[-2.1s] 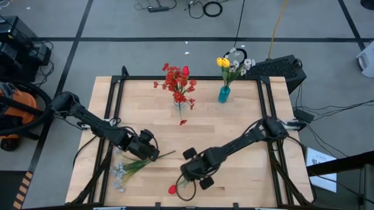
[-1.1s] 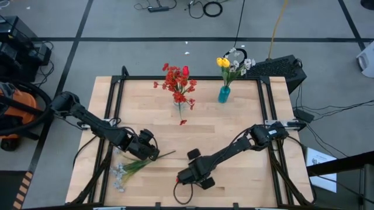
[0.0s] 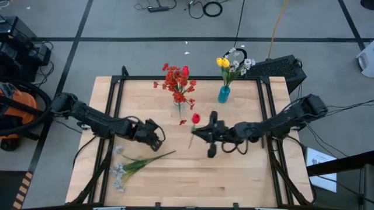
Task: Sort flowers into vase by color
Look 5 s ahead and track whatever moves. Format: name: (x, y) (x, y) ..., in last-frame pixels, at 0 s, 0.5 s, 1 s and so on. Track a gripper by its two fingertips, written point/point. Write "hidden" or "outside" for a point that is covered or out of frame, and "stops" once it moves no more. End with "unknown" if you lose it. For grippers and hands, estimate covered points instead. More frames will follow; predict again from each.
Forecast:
red tulip: (194, 127) (163, 107) (166, 83) (165, 82) (165, 82) (164, 86) (171, 89) (172, 89) stops
robot's left gripper: (156, 135)/(159, 138) (149, 125)/(152, 129) (148, 119)/(150, 123) stops
robot's right gripper: (193, 130)/(193, 130) (161, 105)/(161, 105) (165, 83)/(165, 83) (167, 80)/(167, 80) (167, 83)/(167, 83) (166, 87)/(166, 87) (170, 88)/(171, 86) (171, 90)/(173, 87) (170, 94)/(174, 89) (176, 89)/(180, 83) (172, 90)/(175, 84)

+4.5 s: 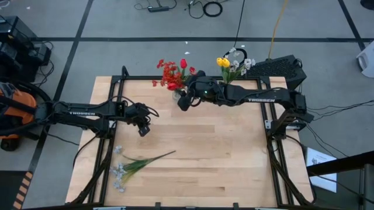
pale blue flower bunch: (135, 167) (135, 167) (135, 167) (135, 167) (135, 167) (135, 167) (135, 167) (135, 167) (135, 167) (135, 167) (142, 161)
robot's left gripper: (148, 120)/(150, 124) (148, 120)/(150, 124) (148, 121)/(150, 125) (148, 121)/(150, 125) (148, 121)/(150, 125) (148, 121)/(150, 125) (150, 125)/(153, 127) (151, 131)/(155, 131) (158, 143)/(162, 144) (149, 157)/(153, 160) (148, 160)/(150, 162)
robot's right gripper: (176, 89)/(180, 83) (172, 90)/(175, 84) (173, 87)/(173, 86) (172, 87)/(172, 87) (174, 85)/(174, 85) (176, 84)/(179, 81) (200, 92)/(203, 88) (220, 102)/(222, 99) (222, 110)/(223, 107) (223, 118)/(224, 115) (224, 123)/(224, 120)

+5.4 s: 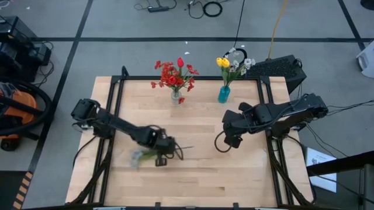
pale blue flower bunch: (153, 153) (179, 128) (192, 126) (195, 128) (195, 128) (195, 128) (195, 128) (196, 128) (197, 129) (198, 129) (213, 136)
robot's left gripper: (167, 151)/(167, 151) (192, 134)/(192, 134) (203, 133)/(201, 135) (199, 129)/(196, 135) (178, 119)/(178, 126) (156, 119)/(158, 125) (152, 122)/(154, 127) stops
robot's right gripper: (230, 127)/(232, 124) (235, 137)/(237, 134) (236, 137)/(239, 135) (235, 136)/(238, 134) (222, 134)/(225, 132) (199, 139)/(203, 135) (201, 142)/(206, 135) (200, 143)/(205, 135) (202, 140)/(203, 138) (207, 138)/(207, 138) (226, 144)/(226, 144)

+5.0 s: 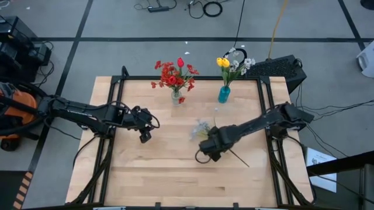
pale blue flower bunch: (213, 136) (223, 117) (229, 99) (235, 82) (238, 68) (230, 69) (225, 72) (225, 73) stops
robot's left gripper: (152, 123)/(154, 128) (152, 119)/(154, 125) (159, 112)/(162, 117) (160, 108)/(163, 113) (160, 108)/(163, 113) (160, 108)/(163, 113) (160, 108)/(163, 113) (160, 108)/(163, 113) (160, 108)/(163, 113) (160, 108)/(163, 113) (159, 111)/(161, 117)
robot's right gripper: (226, 144)/(226, 144) (227, 132)/(227, 132) (230, 91)/(230, 91) (232, 74)/(232, 74) (229, 73)/(229, 73) (224, 79)/(224, 79) (222, 82)/(222, 82) (220, 86)/(222, 84) (226, 88)/(229, 85) (226, 99)/(227, 99) (225, 103)/(225, 103)

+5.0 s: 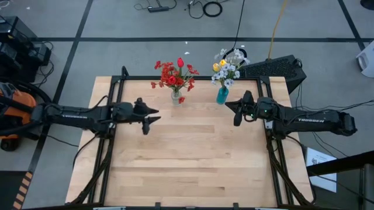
robot's left gripper: (159, 111)/(161, 117) (152, 118)/(151, 125) (146, 119)/(145, 125) stops
robot's right gripper: (225, 103)/(225, 103) (225, 103)/(225, 103) (222, 108)/(222, 108) (210, 117)/(210, 117) (211, 119)/(211, 119) (220, 124)/(220, 124) (230, 127)/(230, 127) (231, 130)/(231, 130) (233, 126)/(233, 126) stops

